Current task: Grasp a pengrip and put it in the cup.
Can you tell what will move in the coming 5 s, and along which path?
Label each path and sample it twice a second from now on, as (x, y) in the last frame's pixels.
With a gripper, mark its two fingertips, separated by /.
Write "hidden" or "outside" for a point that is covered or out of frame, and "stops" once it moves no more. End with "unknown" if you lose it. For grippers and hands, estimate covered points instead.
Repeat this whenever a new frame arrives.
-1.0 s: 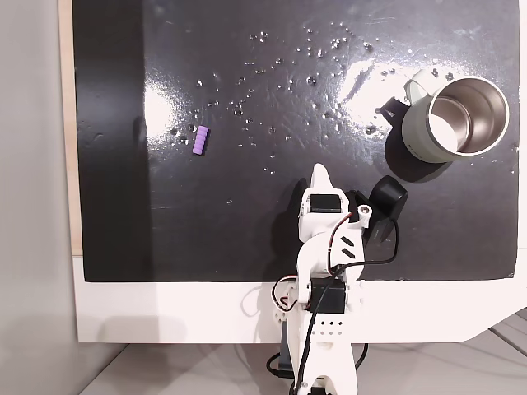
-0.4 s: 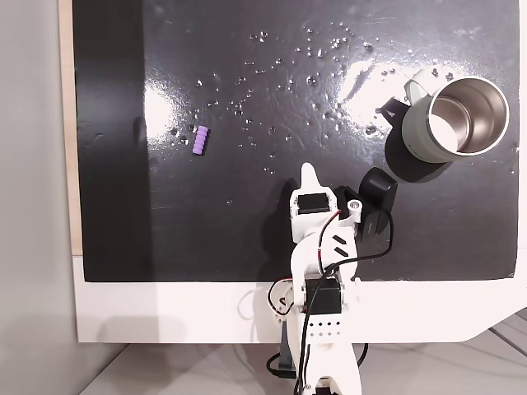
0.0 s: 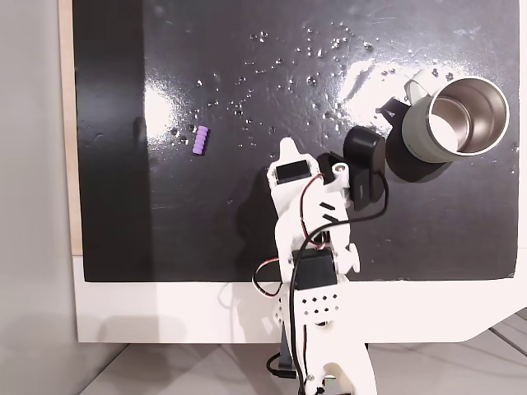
gripper: (289, 146)/(289, 145) (240, 120)/(233, 107) (213, 138)/(199, 122) (202, 147)/(188, 134) (206, 155)/(196, 146) (209, 148)/(208, 147) (205, 136)/(204, 136) (268, 87)/(268, 87) (419, 75)/(419, 74) (477, 97)/(478, 96) (462, 117)/(462, 116)

